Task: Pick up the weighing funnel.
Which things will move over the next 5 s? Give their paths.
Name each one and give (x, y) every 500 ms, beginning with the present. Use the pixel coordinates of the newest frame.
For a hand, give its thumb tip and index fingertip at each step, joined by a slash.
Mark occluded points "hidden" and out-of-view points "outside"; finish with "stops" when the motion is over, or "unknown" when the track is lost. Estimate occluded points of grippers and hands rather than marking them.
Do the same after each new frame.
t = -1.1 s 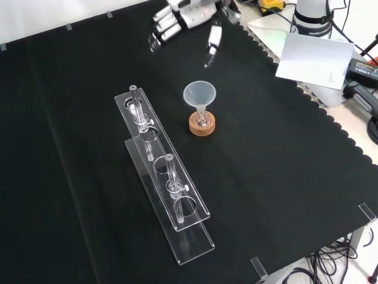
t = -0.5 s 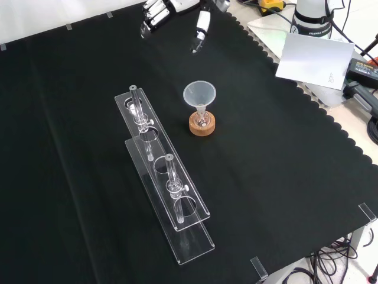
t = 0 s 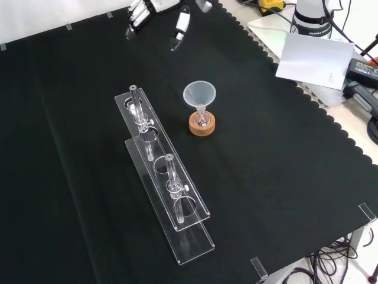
white five-fingered robot hand: (172, 49)/(129, 38) (157, 53)/(117, 45) (150, 73)/(113, 69) (148, 89)/(113, 88) (148, 96)/(113, 98) (148, 104)/(114, 108) stops

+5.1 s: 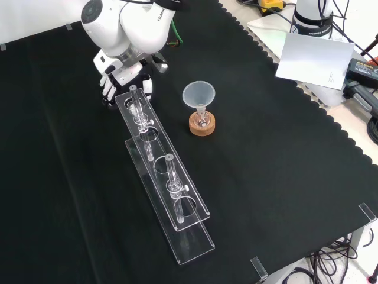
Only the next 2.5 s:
small clear glass weighing funnel: (133, 110) (133, 110) (133, 110) (132, 110) (130, 107) (129, 98)
white five-fingered robot hand: (146, 104)/(112, 108) (146, 105)/(113, 110) (146, 106)/(115, 111) (145, 107)/(119, 111) (144, 102)/(119, 105) (144, 92)/(118, 93)

